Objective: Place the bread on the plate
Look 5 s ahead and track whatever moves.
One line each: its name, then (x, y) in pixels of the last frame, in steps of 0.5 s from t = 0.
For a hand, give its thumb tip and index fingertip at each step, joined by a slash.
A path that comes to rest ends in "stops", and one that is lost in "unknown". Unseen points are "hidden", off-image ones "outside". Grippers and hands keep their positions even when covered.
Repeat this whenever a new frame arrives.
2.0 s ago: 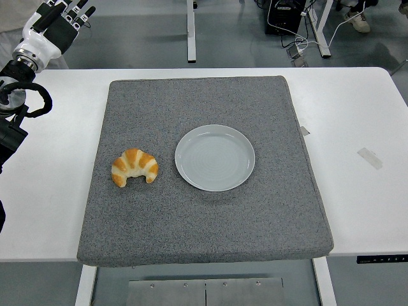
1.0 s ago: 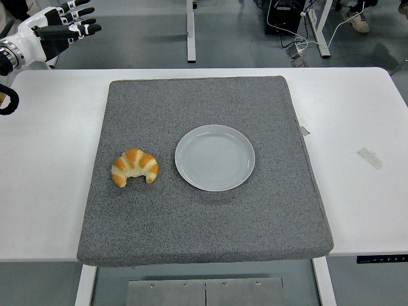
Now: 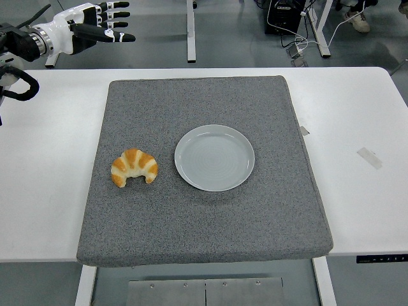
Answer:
croissant bread: (135, 166) (135, 166) (135, 166) (135, 166) (135, 166) (135, 166) (135, 166) (135, 168) (133, 173) (131, 176) (130, 171)
black and white robot hand: (135, 38)/(129, 4) (123, 24)/(112, 0) (121, 33)/(114, 2) (144, 97)/(160, 54) (121, 141)/(146, 100) (120, 176)/(151, 137) (126, 184)/(158, 146) (125, 179)/(154, 147) (130, 174)/(151, 158) (129, 180)/(151, 165) (131, 175)/(150, 161)

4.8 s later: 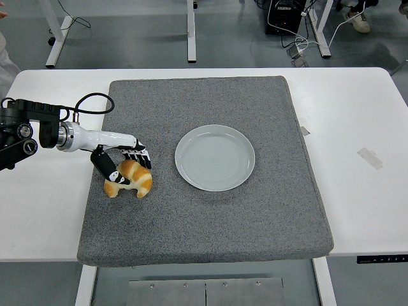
croissant bread: (129, 178) (130, 162) (149, 137) (176, 112) (204, 122) (204, 136) (204, 145) (200, 152) (203, 144) (202, 148) (200, 151)
black and white robot hand: (129, 183)/(150, 168) (132, 165)/(150, 152) (151, 140)/(167, 125) (177, 115)/(194, 100) (206, 125)/(223, 111) (207, 140)/(224, 128) (207, 149)/(223, 137) (202, 156)/(218, 145) (201, 157)/(228, 127) (208, 146)/(233, 102) (188, 105)/(193, 61)

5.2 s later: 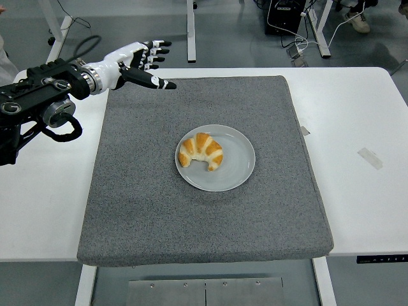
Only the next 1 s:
black and white robot hand: (176, 87)/(171, 43) (125, 61)/(107, 35) (101, 53)/(81, 37)

